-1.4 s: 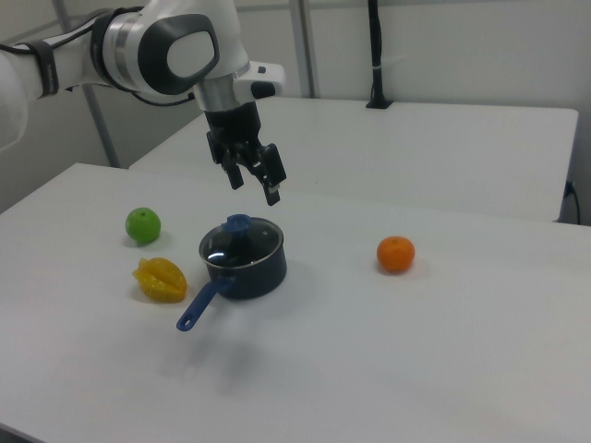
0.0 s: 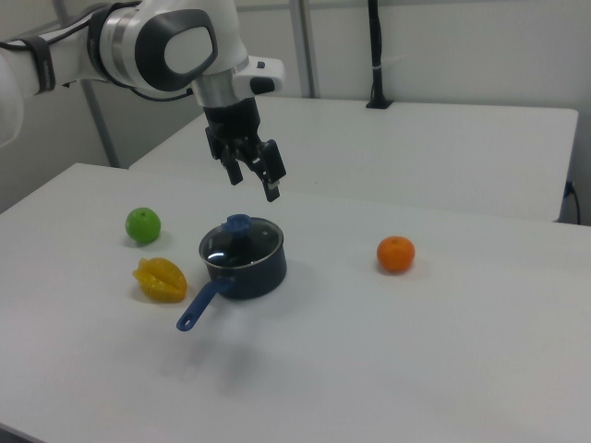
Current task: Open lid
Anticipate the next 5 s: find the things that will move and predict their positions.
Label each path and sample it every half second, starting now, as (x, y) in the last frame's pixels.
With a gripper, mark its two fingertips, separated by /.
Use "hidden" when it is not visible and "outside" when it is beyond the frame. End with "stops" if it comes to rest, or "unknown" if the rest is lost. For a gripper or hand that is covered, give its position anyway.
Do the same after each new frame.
glass lid with blue knob: (241, 241) (241, 241) (241, 241) (241, 241) (241, 241) (242, 241) (243, 238) (245, 227) (295, 247) (342, 275) (366, 313)
gripper: (277, 198)/(243, 183) (277, 202)/(241, 188) (263, 214)/(223, 204) (256, 223)/(219, 216) (255, 229)/(223, 223) (259, 229)/(229, 223) (256, 228)/(232, 224) (256, 213)/(232, 209) (294, 216)/(269, 210) (364, 261)/(335, 252) (384, 300)/(356, 289)

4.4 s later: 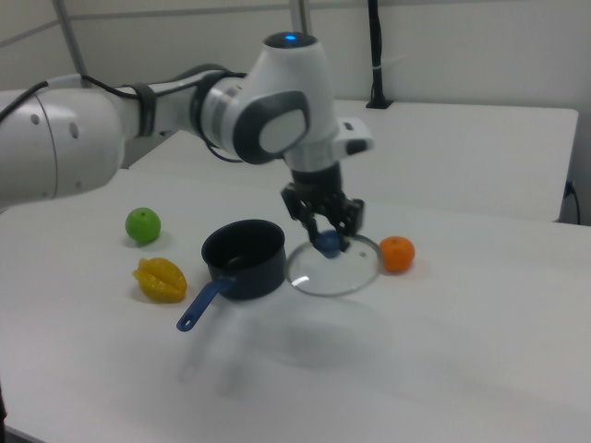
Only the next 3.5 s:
glass lid with blue knob: (334, 264) (362, 306) (366, 318) (364, 326) (363, 333) stops
gripper: (347, 247)/(320, 239) (381, 292)/(352, 282) (386, 313)/(359, 303) (382, 319)/(354, 309) (381, 322)/(349, 311) (388, 312)/(345, 297) (341, 249)/(302, 232) (245, 217)/(209, 205)

